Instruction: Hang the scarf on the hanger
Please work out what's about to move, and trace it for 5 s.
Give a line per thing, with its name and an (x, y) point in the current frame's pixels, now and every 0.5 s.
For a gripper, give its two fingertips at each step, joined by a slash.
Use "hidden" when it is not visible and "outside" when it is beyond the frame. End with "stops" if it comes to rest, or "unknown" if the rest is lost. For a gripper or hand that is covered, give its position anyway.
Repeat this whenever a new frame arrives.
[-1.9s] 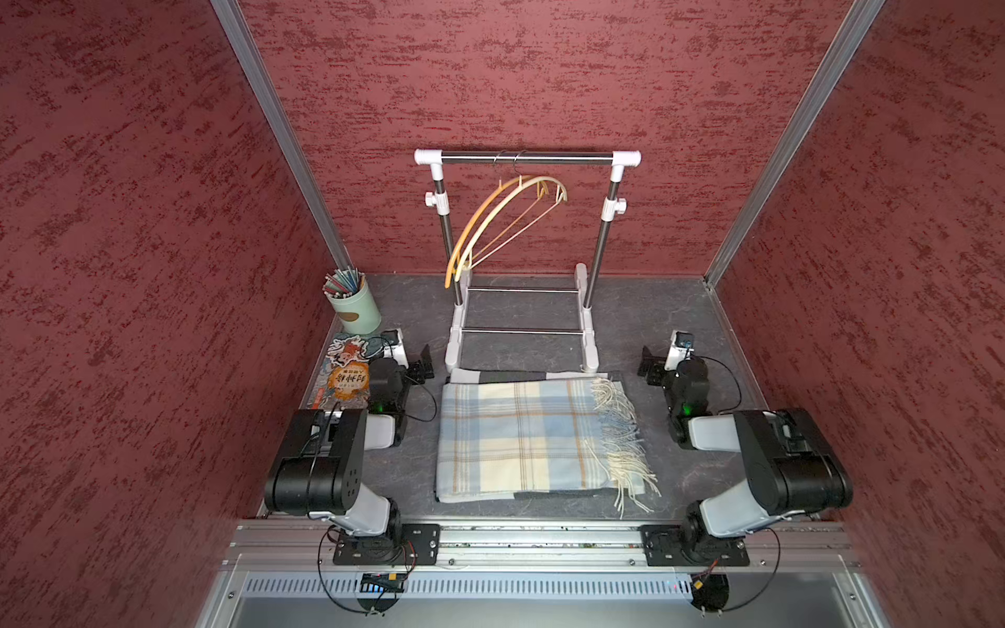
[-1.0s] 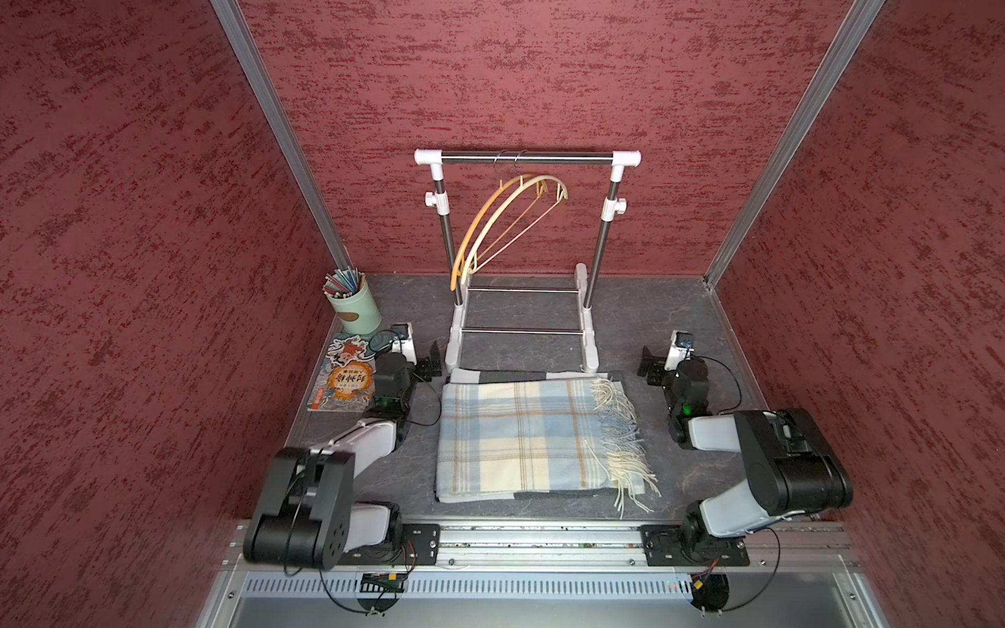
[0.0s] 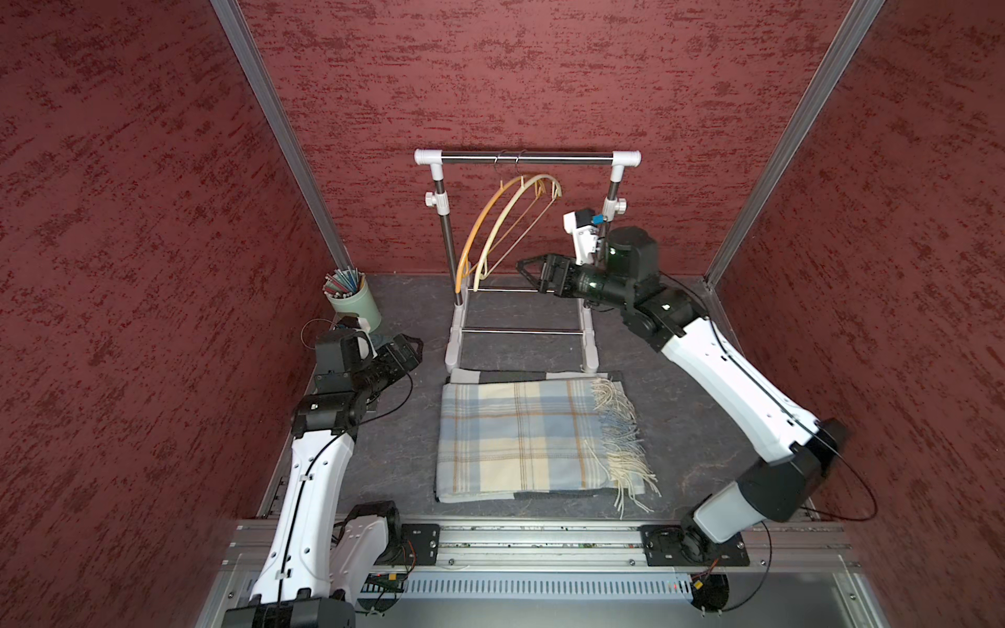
cream wooden hanger: (512, 217) (508, 219) (507, 222) (513, 238) (533, 300) (536, 368) (532, 379) (528, 377) (525, 376) (522, 374) (540, 393)
robot's left gripper: (391, 365)/(421, 343) (394, 364)/(424, 343) (393, 367)/(423, 346) (394, 350)/(423, 329) (420, 329)/(439, 311) (468, 387)/(492, 373) (496, 382)/(511, 370) (521, 374)/(523, 373) (512, 373)/(512, 373) (503, 378)/(504, 377) (492, 388)/(509, 379)
robot's right gripper: (518, 263)/(540, 267) (472, 244)/(489, 249) (479, 248)/(482, 249) (502, 246)/(505, 246) (533, 345)/(535, 343) (537, 436)/(539, 434) (540, 433)/(540, 430) (539, 432)/(539, 430) (543, 415)/(551, 399) (546, 394)/(549, 392) (550, 388)/(551, 387)

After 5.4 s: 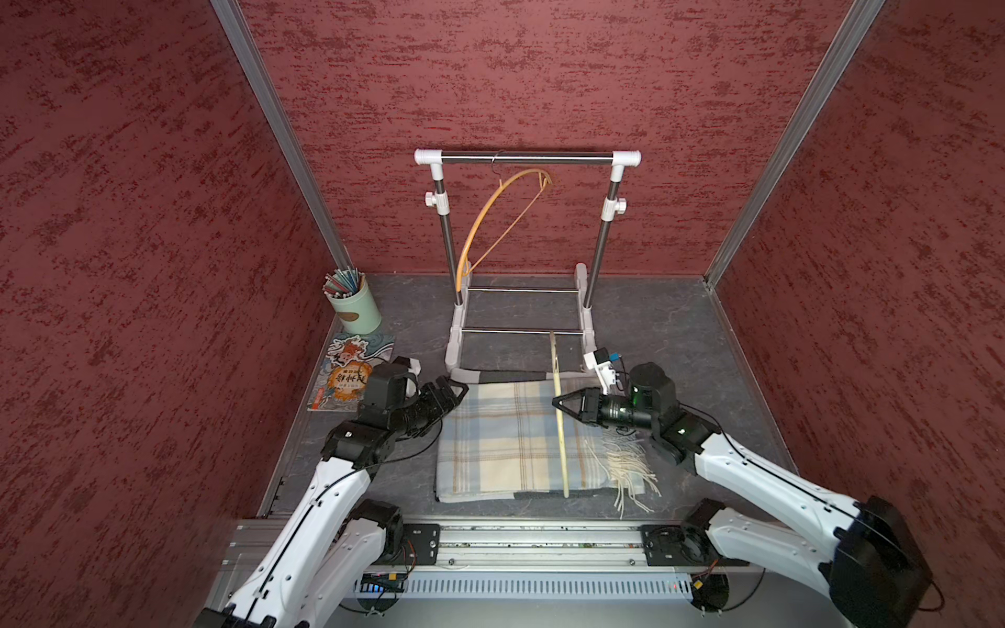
cream wooden hanger: (559, 413) (527, 425) (517, 433) (541, 437) (554, 440) (565, 438) (566, 437) (566, 436) (561, 433) stops
pastel plaid fringed scarf: (537, 438) (537, 438) (543, 438) (565, 438) (584, 438) stops
black and grey checkered scarf: (539, 435) (539, 435) (539, 435) (546, 434) (557, 432) stops
robot's left gripper: (445, 409)/(468, 389) (431, 459)/(455, 439) (457, 436)/(457, 436) (534, 426)/(534, 426) (562, 427)/(562, 427) (573, 428)/(573, 428) (559, 423)/(575, 422) (529, 416)/(548, 410) (533, 390)/(560, 383) (525, 387)/(551, 385) (546, 388)/(561, 387)
robot's right gripper: (552, 403)/(553, 404) (498, 421)/(499, 422) (516, 432)/(517, 432) (544, 433)/(545, 434) (550, 435)/(551, 436) (563, 434)/(564, 434) (568, 432)/(569, 433) (566, 429)/(567, 430) (554, 426)/(555, 427) stops

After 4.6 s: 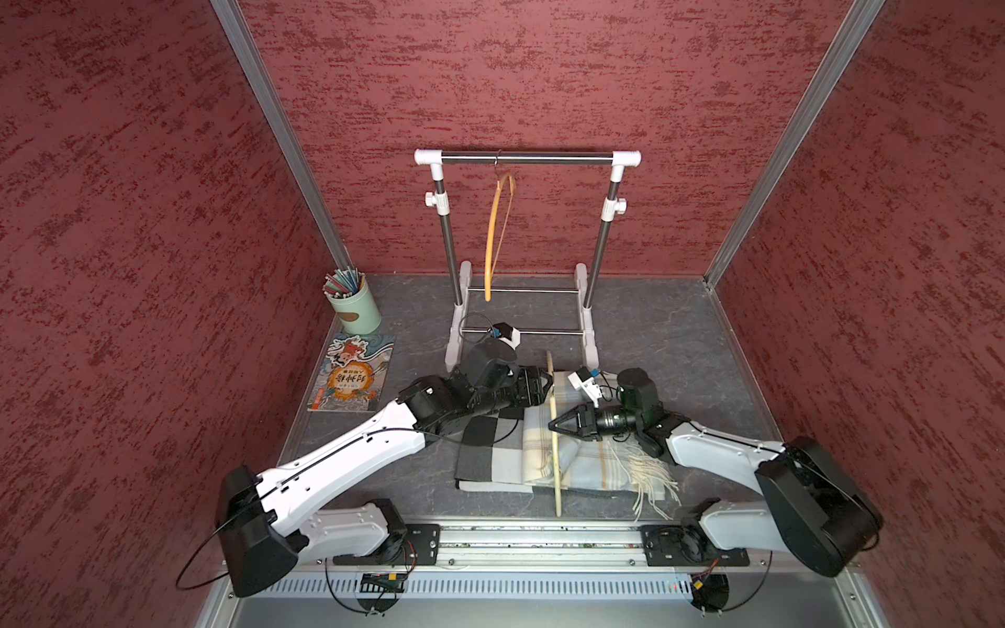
cream wooden hanger: (554, 430) (554, 430) (554, 430) (554, 430) (554, 430) (539, 425) (530, 403) (526, 388) (524, 382) (523, 377) (522, 373)
pastel plaid fringed scarf: (590, 438) (592, 438) (595, 438) (597, 438) (597, 438) (598, 432) (589, 413) (578, 398) (571, 390) (565, 383) (557, 380)
robot's left gripper: (525, 383)/(552, 381) (552, 386)/(558, 386) (547, 387)/(548, 387) (548, 387)/(549, 387) (546, 388)/(547, 388) (507, 369)/(508, 369) (510, 355)/(511, 355) (500, 324)/(501, 324) (500, 315)/(501, 315) (502, 310)/(503, 310) (503, 307)/(504, 307)
robot's right gripper: (549, 426)/(550, 426) (549, 426)/(550, 426) (569, 403)/(586, 409) (580, 419)/(595, 427) (569, 422)/(569, 422) (577, 401)/(577, 401) (593, 405)/(594, 406) (591, 393)/(592, 394) (594, 402)/(595, 402) (596, 399)/(596, 399) (588, 403)/(588, 403)

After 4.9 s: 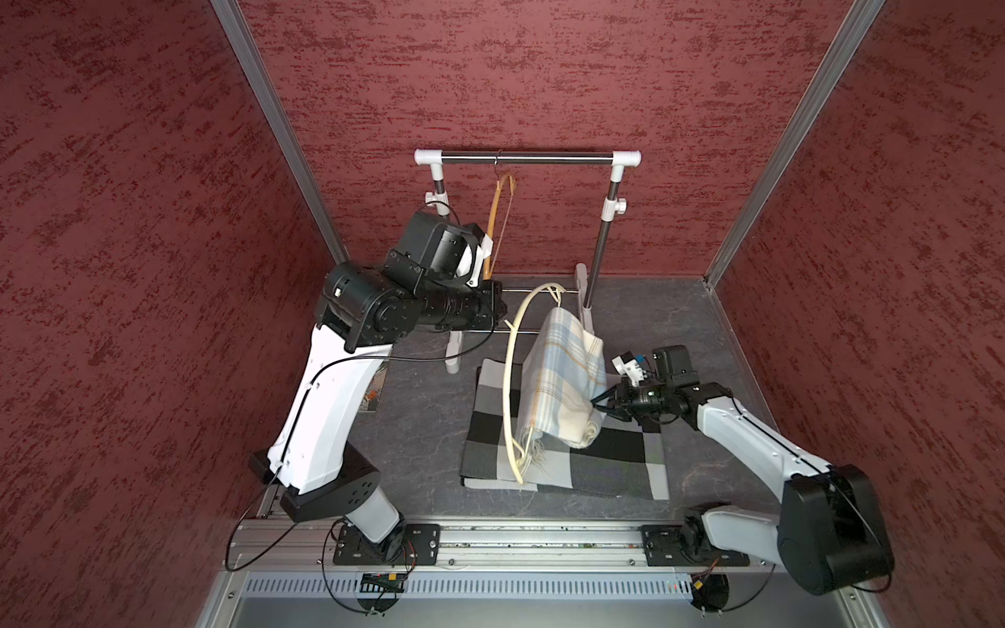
cream wooden hanger: (523, 374) (520, 372) (517, 370) (520, 351) (522, 337) (519, 341) (518, 343) (520, 348) (528, 335) (537, 249) (556, 224)
pastel plaid fringed scarf: (559, 380) (548, 382) (537, 383) (538, 365) (538, 351) (535, 355) (533, 358) (530, 363) (530, 357) (548, 302) (548, 285)
robot's left gripper: (504, 308)/(505, 308) (504, 300)/(505, 300) (504, 300)/(505, 300) (507, 295)/(508, 294) (504, 273)/(506, 273) (508, 281)/(510, 281) (510, 281)/(511, 281) (510, 283)/(511, 283) (466, 279)/(511, 277) (435, 287)/(475, 281) (445, 307)/(483, 296)
robot's right gripper: (591, 405)/(591, 405) (568, 407)/(568, 407) (559, 406)/(559, 406) (550, 413)/(560, 419) (568, 390)/(584, 391) (559, 379)/(568, 364) (494, 390)/(505, 381) (498, 386)/(499, 385) (526, 359)/(527, 359) (527, 256)/(527, 257) (550, 218)/(550, 219)

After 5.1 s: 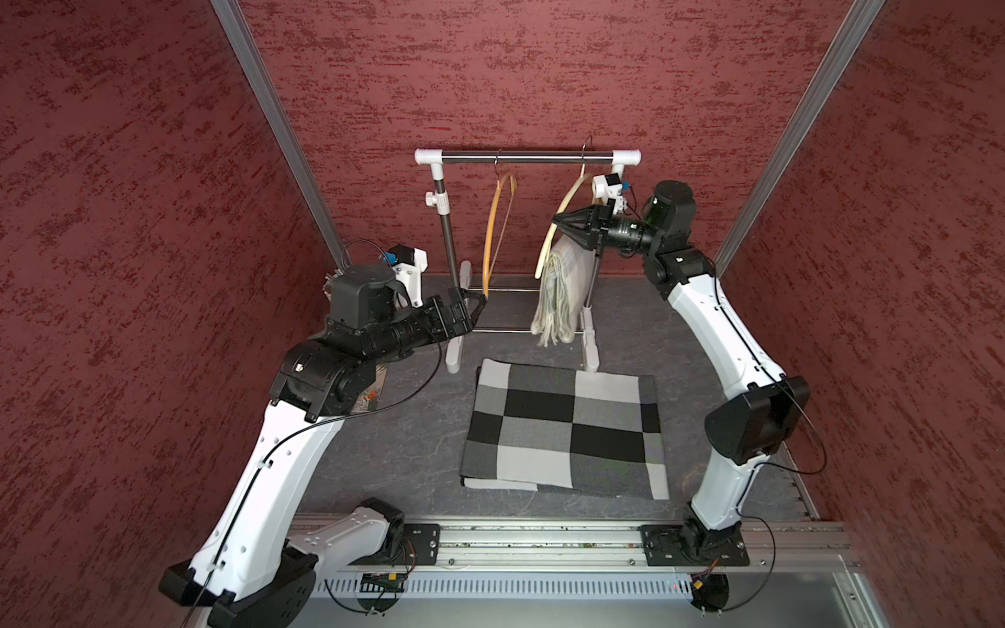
cream wooden hanger: (565, 221) (559, 229) (571, 233) (576, 232) (577, 230) (580, 228) (586, 227) (591, 225) (583, 223) stops
orange wooden hanger: (495, 231) (496, 231) (498, 232) (499, 228) (488, 246) (462, 305) (450, 362) (483, 390) (489, 387) (493, 382) (498, 377)
pastel plaid fringed scarf: (564, 286) (550, 273) (566, 273) (565, 267) (558, 261) (559, 261) (564, 262) (570, 263) (558, 254) stops
robot's left gripper: (446, 310)/(484, 299) (446, 288)/(484, 274) (476, 237)/(509, 236) (501, 229)/(505, 230) (507, 224)/(512, 225) (463, 277)/(468, 278) (453, 385)/(458, 386) (484, 400)/(488, 402) (488, 396)/(493, 398) stops
robot's right gripper: (556, 216)/(556, 218) (562, 229)/(563, 246) (611, 263)/(620, 268) (616, 307)/(626, 306) (616, 311)/(627, 310) (620, 319)/(631, 316) (610, 356)/(614, 351) (516, 351)/(538, 358) (497, 339)/(517, 348) (516, 352)/(520, 354) (521, 349)/(526, 351)

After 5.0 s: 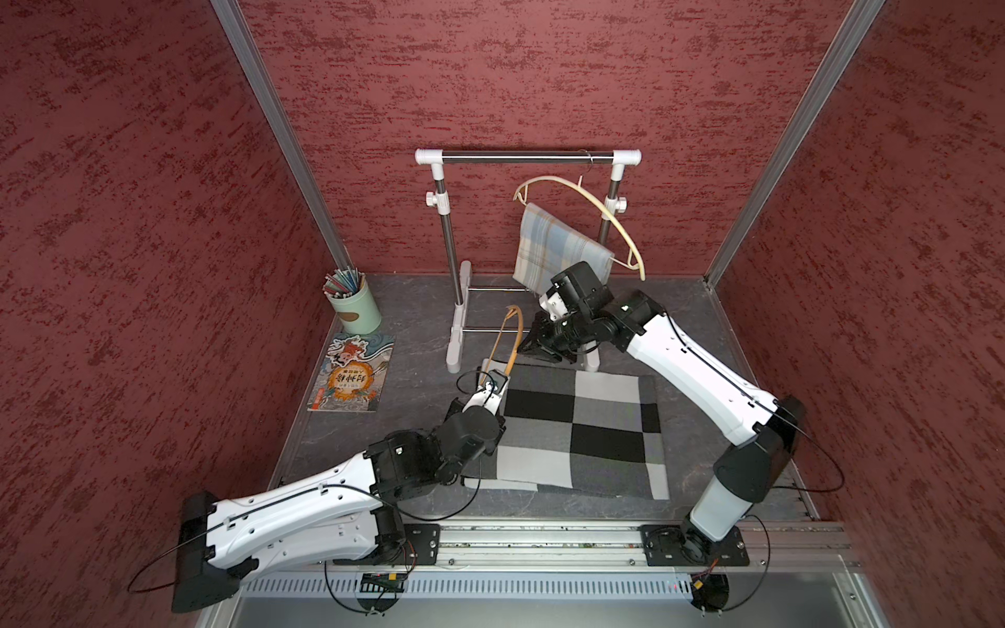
cream wooden hanger: (583, 221) (585, 223) (587, 226) (589, 228) (585, 230) (582, 231) (577, 234) (572, 233) (568, 230) (564, 225) (562, 223)
orange wooden hanger: (498, 377) (518, 394) (539, 410) (559, 427) (568, 433) (561, 427) (548, 436) (561, 424) (566, 420) (564, 422) (555, 416)
black and grey checkered scarf: (564, 429) (564, 429) (564, 429) (564, 429) (564, 429) (564, 429) (564, 429) (564, 429) (559, 429) (551, 429) (536, 429)
robot's left gripper: (494, 399)/(498, 401) (488, 392)/(524, 414) (455, 406)/(490, 396) (463, 416)/(494, 406) (549, 422)/(584, 430) (583, 421)/(586, 422) (568, 429)/(571, 429) (592, 406)/(593, 406) (588, 404)/(589, 403) (578, 406)/(579, 405) (562, 403)/(562, 403)
robot's right gripper: (521, 349)/(526, 351) (534, 357)/(534, 357) (571, 409)/(572, 409) (577, 404)/(578, 404) (587, 410)/(588, 410) (586, 407)/(594, 409) (631, 390)/(662, 408) (634, 424)/(666, 441) (635, 425)/(658, 437) (618, 415)/(619, 416) (543, 414)/(544, 415)

